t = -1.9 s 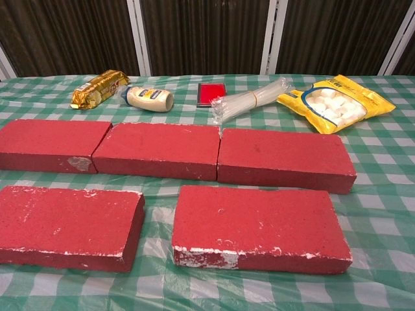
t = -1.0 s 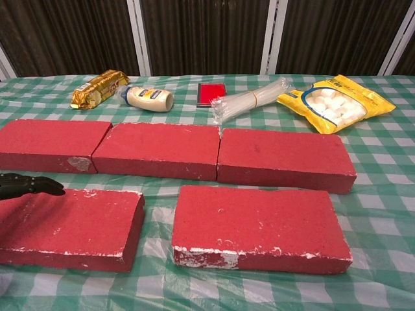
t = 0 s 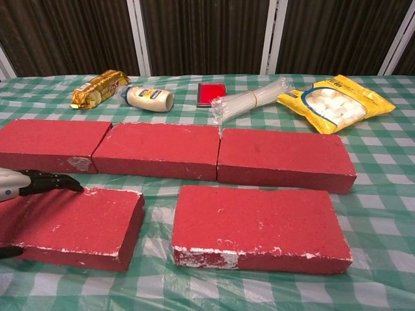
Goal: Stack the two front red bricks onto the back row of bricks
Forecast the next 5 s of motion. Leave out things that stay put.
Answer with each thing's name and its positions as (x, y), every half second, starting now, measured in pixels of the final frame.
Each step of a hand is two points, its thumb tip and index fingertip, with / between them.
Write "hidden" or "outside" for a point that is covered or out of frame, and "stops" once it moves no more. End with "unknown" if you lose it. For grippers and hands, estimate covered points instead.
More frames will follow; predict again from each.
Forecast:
red brick with lightly chipped edges: (53, 225) (52, 218) (52, 207) (68, 176) (95, 135) (110, 124) (113, 127) (111, 130) (107, 131) stops
left robot hand: (23, 251)/(84, 190) (21, 247)/(82, 184) (18, 237)/(79, 172) (35, 203)/(92, 140) (69, 156)/(115, 104) (90, 141)/(127, 99) (93, 143)/(130, 102) (91, 146)/(129, 105) (87, 147)/(126, 105) stops

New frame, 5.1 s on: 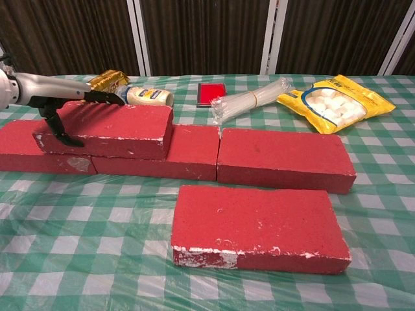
red brick with large white patch: (259, 229) (259, 229) (259, 229) (259, 229) (259, 229) (259, 229) (259, 229) (259, 229) (259, 228) (258, 203) (260, 102)
left robot hand: (84, 145)/(124, 104) (81, 146)/(121, 106) (80, 146)/(119, 108) (80, 146)/(120, 106) (60, 136)/(104, 86) outside outside outside outside outside outside
right robot hand: outside outside outside outside outside (414, 273)/(349, 163) (311, 279)/(267, 181) (276, 267)/(243, 183) (275, 264)/(247, 185) (277, 242)/(248, 159) (278, 136)/(260, 62)

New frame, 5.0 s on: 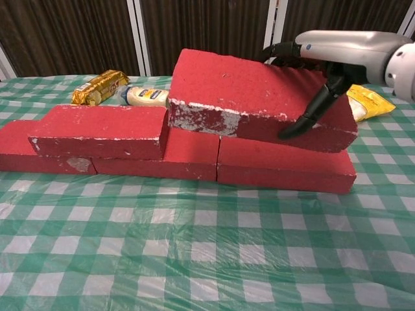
red brick with large white patch: (260, 102) (256, 104) (252, 120) (246, 129) (239, 134) (234, 137) stops
right robot hand: (278, 136)/(260, 61) (268, 128)/(254, 72) (264, 143)/(246, 90) (258, 152)/(239, 99) (251, 156)/(234, 104) (247, 159)/(230, 105) (249, 160)/(231, 106) (253, 160)/(235, 107) (318, 134)/(291, 72) (361, 156)/(327, 103) (347, 177)/(313, 126)

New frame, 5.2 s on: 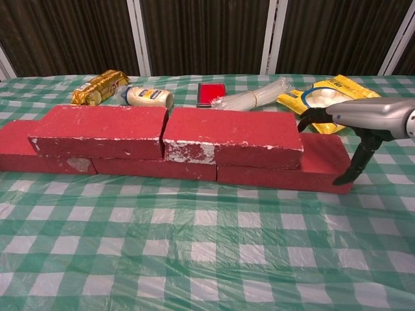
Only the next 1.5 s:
red brick with lightly chipped edges: (101, 132) (91, 132) stops
red brick with large white patch: (232, 138) (219, 140) stops
right robot hand: (333, 183)/(299, 131) (328, 184)/(293, 126) (341, 179)/(302, 115) outside

